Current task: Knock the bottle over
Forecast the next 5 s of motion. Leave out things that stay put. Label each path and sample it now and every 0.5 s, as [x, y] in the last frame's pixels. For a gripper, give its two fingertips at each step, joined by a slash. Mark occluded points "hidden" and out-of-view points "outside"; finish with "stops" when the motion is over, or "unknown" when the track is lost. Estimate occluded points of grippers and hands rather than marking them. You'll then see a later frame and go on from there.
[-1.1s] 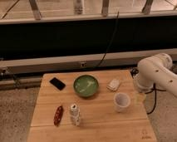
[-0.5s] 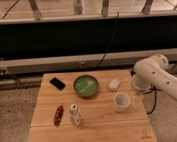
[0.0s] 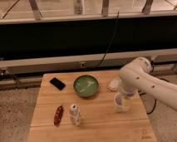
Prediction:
white plastic bottle: [75, 115] [75, 115] [75, 115] [75, 115] [75, 115] [75, 115] [75, 115] [75, 115] [75, 115] [74, 115] [67, 115]
robot's right gripper: [125, 107]/[118, 86] [117, 109]/[110, 89] [114, 111]/[106, 91] [110, 114]/[102, 94] [107, 115]/[98, 96] [104, 115]/[97, 99] [101, 110]/[98, 104] [96, 109]/[95, 107] [92, 110]/[91, 108] [83, 111]/[82, 109] [75, 112]/[73, 111]

